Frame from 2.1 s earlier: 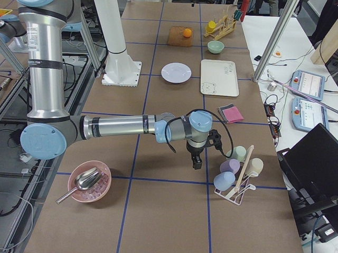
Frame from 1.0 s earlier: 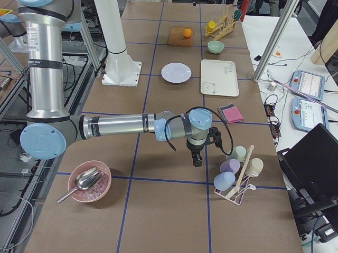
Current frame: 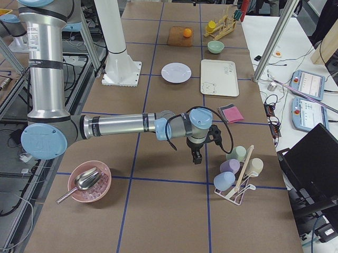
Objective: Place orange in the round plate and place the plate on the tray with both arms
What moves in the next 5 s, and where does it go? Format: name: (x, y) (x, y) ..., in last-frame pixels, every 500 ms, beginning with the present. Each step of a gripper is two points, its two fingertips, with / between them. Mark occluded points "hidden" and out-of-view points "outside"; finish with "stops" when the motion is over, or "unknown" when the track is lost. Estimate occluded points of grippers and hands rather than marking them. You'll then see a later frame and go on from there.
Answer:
robot's left gripper: (201, 1)/(196, 5) (201, 1)/(196, 5) (202, 1)/(197, 5) (201, 1)/(197, 5) (201, 1)/(196, 5) (201, 5)/(196, 9) (198, 17)/(193, 21) (195, 23)/(189, 28) (192, 27)/(186, 31) (191, 29)/(185, 33) (191, 31)/(186, 35)
robot's right gripper: (190, 145)/(195, 161) (189, 143)/(194, 160) (190, 143)/(195, 159) (191, 143)/(196, 159) (192, 138)/(198, 153) (193, 127)/(198, 143) (193, 126)/(199, 140) (192, 126)/(198, 141) (192, 127)/(197, 142) stops

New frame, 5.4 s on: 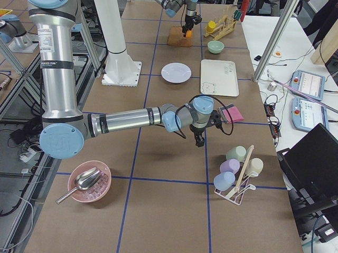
orange: (187, 34) (187, 38) (181, 54) (175, 70) (175, 71) (176, 72) (176, 73) (176, 73) hidden hidden hidden
robot's left gripper: (191, 33)/(186, 36) (190, 37)/(188, 41) (182, 57)/(180, 62) (177, 68)/(175, 74) (177, 69)/(175, 74) (180, 69)/(177, 76) (184, 63)/(182, 70) (190, 38)/(187, 44) (194, 30)/(192, 35) (197, 28)/(195, 34) (202, 24)/(200, 30)
robot's right gripper: (192, 130)/(197, 144) (192, 129)/(197, 144) (192, 129)/(197, 144) (192, 130)/(198, 144) (192, 130)/(198, 144) (192, 129)/(198, 144) (192, 126)/(197, 141) (186, 102)/(190, 116) (185, 79)/(187, 91) (189, 73)/(187, 85) (184, 70)/(180, 83)

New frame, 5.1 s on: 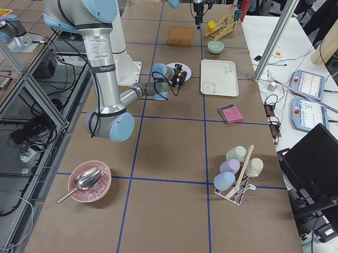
orange: hidden hidden (176, 73) (176, 72) (177, 71) (177, 70) (180, 69) (185, 68) (197, 68) (210, 69) (222, 69)
round white plate: (176, 73) (176, 73) (176, 73) (176, 72) (177, 71) (178, 70) (180, 70) (183, 69) (195, 70) (208, 70) (219, 71)
robot's left gripper: (203, 23)/(200, 28) (205, 10)/(201, 16) (206, 8)/(202, 13) stops
robot's right gripper: (182, 71)/(178, 83) (174, 73)/(172, 85) (172, 73)/(170, 85) (173, 71)/(170, 83) (173, 75)/(173, 78) (175, 74)/(174, 77) (174, 75)/(174, 76) (178, 72)/(178, 72) (193, 67)/(193, 68) (208, 70)/(207, 71) (211, 73)/(211, 74)

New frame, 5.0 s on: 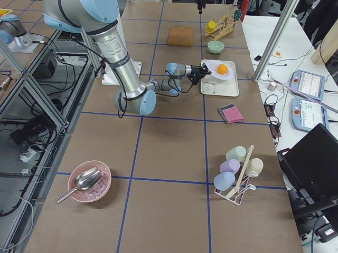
robot's left gripper: (206, 7)/(202, 13) (206, 7)/(202, 13) (206, 7)/(202, 13) (206, 7)/(202, 13) (206, 7)/(202, 13) (206, 7)/(202, 12) (204, 6)/(198, 11) (204, 2)/(198, 7) outside/(198, 2) outside outside
robot's right gripper: (211, 73)/(211, 73) (211, 75)/(211, 76) (212, 74)/(210, 77) (213, 68)/(207, 78) (202, 73)/(197, 86) (197, 94)/(197, 109) (187, 128)/(194, 143) (186, 153)/(196, 167) (191, 155)/(202, 170) (192, 149)/(203, 165) (187, 150)/(196, 167)

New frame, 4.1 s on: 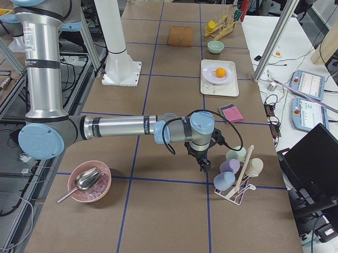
robot's right gripper: (190, 155)/(202, 169) (192, 149)/(202, 165) (185, 151)/(195, 167) (185, 151)/(195, 166) (184, 147)/(195, 162) (184, 148)/(194, 164) (185, 149)/(195, 165) (189, 143)/(199, 159) (185, 142)/(195, 157) stops

